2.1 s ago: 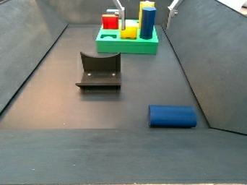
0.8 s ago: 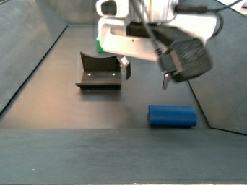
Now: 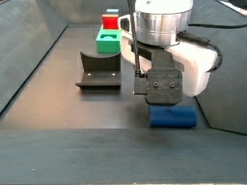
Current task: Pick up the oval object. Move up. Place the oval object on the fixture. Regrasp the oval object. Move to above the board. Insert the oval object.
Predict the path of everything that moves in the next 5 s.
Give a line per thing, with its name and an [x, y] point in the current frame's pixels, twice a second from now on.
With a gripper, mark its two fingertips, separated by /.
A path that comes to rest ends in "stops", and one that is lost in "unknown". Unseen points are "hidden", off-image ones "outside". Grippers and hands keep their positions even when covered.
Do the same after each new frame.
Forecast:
blue oval peg: [173, 116] [173, 116] [174, 117] [172, 113] [171, 109] [168, 104] [167, 102] [168, 95] [172, 79] [176, 61] [178, 36]
gripper: [141, 87]/[166, 104] [144, 88]/[163, 107] [148, 89]/[163, 111] [151, 97]/[164, 119] [151, 99]/[165, 122] [154, 103]/[159, 113] [153, 100]/[158, 110] [154, 94]/[160, 104] [156, 81]/[162, 91] [160, 62]/[167, 72] [165, 40]/[173, 49]

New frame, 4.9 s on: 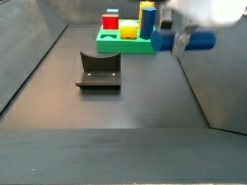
blue oval peg: [183, 41] [159, 20] [138, 12] [120, 11] [107, 13] [100, 17] [99, 25] [101, 49] [100, 65] stops
gripper: [164, 44]/[173, 53] [143, 25]/[153, 31] [124, 15]/[136, 20] [108, 15]/[122, 19] [97, 23]/[113, 26] [89, 24]/[105, 24] [92, 33]/[107, 33] [94, 58]/[107, 57] [93, 74]/[105, 74] [85, 74]/[113, 74] [81, 59]/[111, 59]

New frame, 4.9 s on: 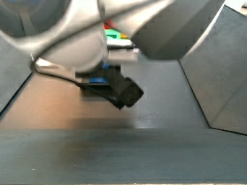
gripper: [82, 61]/[111, 61] [78, 42]/[110, 42] [79, 12]/[112, 11] [81, 6]/[113, 4] [81, 8]/[113, 5] [81, 8]/[114, 5] [81, 6]/[115, 5] [81, 5]/[116, 3] [82, 9]/[116, 5] [85, 34]/[117, 31] [87, 53]/[116, 51]

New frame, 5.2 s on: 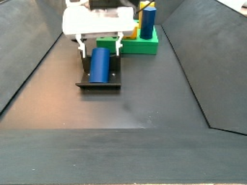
blue oval peg: [100, 65] [101, 65] [91, 49] [79, 29] [67, 9] hidden hidden hidden hidden hidden hidden
gripper: [88, 59]/[116, 58] [93, 63]/[110, 62] [85, 49]/[99, 48] [73, 26]/[88, 24] outside outside outside outside outside outside outside

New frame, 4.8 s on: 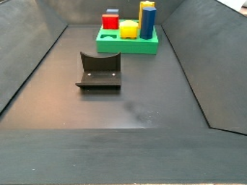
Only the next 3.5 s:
blue oval peg: hidden [130, 0] [131, 1] [131, 7] [130, 8] stops
gripper: outside outside outside [126, 5]/[134, 5] [125, 7]/[133, 7] stops

